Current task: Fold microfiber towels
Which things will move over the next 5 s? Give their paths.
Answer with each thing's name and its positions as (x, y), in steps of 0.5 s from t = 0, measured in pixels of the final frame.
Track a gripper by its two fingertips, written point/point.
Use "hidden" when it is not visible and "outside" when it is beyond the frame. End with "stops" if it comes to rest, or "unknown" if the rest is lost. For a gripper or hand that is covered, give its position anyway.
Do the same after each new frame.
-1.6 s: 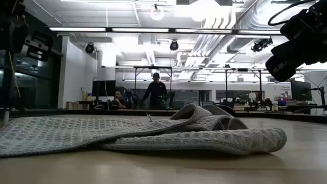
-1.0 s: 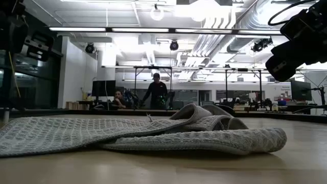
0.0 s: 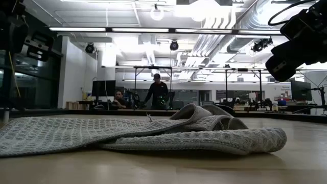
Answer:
robot's left gripper: outside outside outside outside (71, 20)/(65, 13) (120, 4)/outside outside (59, 55)/(54, 49) outside outside outside
robot's right gripper: (273, 52)/(273, 52) (272, 52)/(272, 52) (272, 52)/(272, 52) (260, 43)/(260, 43) (247, 35)/(247, 35) (217, 53)/(217, 53) (216, 66)/(216, 66) (218, 66)/(218, 66) (210, 88)/(210, 88) (184, 99)/(184, 99) (175, 104)/(175, 104)

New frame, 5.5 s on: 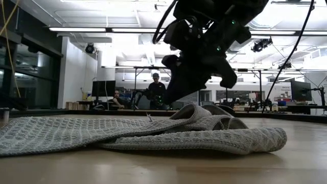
robot's right gripper: (164, 101)/(164, 101) (151, 103)/(151, 103) (159, 110)/(159, 110) (158, 110)/(155, 109) (150, 113)/(147, 111) (153, 116)/(150, 114) (152, 116)/(149, 114) (150, 123)/(146, 121) (150, 122)/(147, 120) (151, 122)/(151, 122) (150, 121)/(150, 121)

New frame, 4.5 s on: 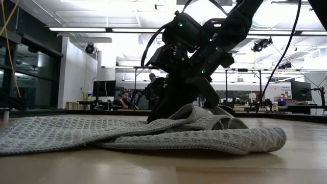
robot's right gripper: (151, 122)/(151, 122) (150, 121)/(150, 121) (152, 110)/(151, 109) (153, 111)/(153, 111) (153, 111)/(153, 111) (153, 108)/(153, 108) stops

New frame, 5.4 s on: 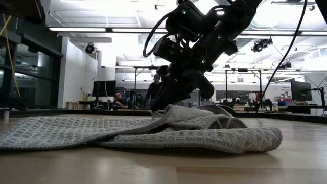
gray waffle-weave microfiber towel: (139, 131) (140, 130) (128, 124) (144, 114) (154, 110) (165, 106) (170, 100) (168, 92) (166, 86) (167, 92) (169, 98)
robot's left gripper: outside outside outside (19, 51)/(19, 51) (59, 58)/(59, 58) (85, 45)/(85, 45) (95, 47)/(95, 47) (84, 38)/(84, 38) outside outside (83, 41)/(83, 41)
robot's right gripper: (153, 108)/(153, 108) (147, 102)/(147, 102) (150, 97)/(150, 97) (164, 58)/(164, 58) (189, 43)/(189, 43) (198, 38)/(198, 38) (204, 29)/(204, 29) (209, 15)/(209, 15) outside outside (210, 18)/(210, 17)

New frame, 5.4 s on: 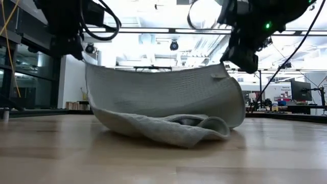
gray waffle-weave microfiber towel: (170, 103) (146, 116) (142, 114) (136, 113) (136, 113) (136, 113) (136, 113) (136, 114) (136, 114) (136, 114) (139, 115)
robot's left gripper: (83, 51)/(83, 51) (100, 58)/(100, 58) (105, 62)/(105, 62) (110, 67)/(110, 67) (109, 68)/(109, 68) stops
robot's right gripper: (221, 58)/(221, 58) (229, 65)/(229, 65) (234, 80)/(234, 80) (234, 82)/(234, 82) (208, 78)/(208, 78) (174, 87)/(173, 86) (161, 105)/(159, 103) (155, 106)/(155, 104) (156, 111)/(156, 109) (158, 112)/(158, 111) (181, 121)/(181, 121)

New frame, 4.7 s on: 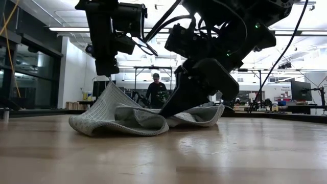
gray waffle-weave microfiber towel: (136, 114) (141, 115) (171, 121) (184, 122) (190, 124) (195, 125) (197, 126) (198, 126) (202, 126) (207, 127) (206, 127)
robot's left gripper: (109, 70)/(109, 70) (109, 69)/(109, 69) (109, 70)/(109, 70) (108, 71)/(108, 71) (108, 72)/(108, 72) (107, 76)/(107, 76) (114, 76)/(115, 76) (125, 76)/(125, 77) (124, 74)/(124, 78) (123, 77)/(124, 81) (122, 83)/(122, 84)
robot's right gripper: (162, 115)/(162, 115) (207, 117)/(207, 117) (286, 121)/(285, 121) (282, 117)/(282, 117) (293, 119)/(293, 119) (316, 127)/(316, 127) (309, 126)/(307, 125) (312, 127)/(309, 126) (317, 127)/(306, 120) (325, 131)/(308, 122) outside/(322, 127)

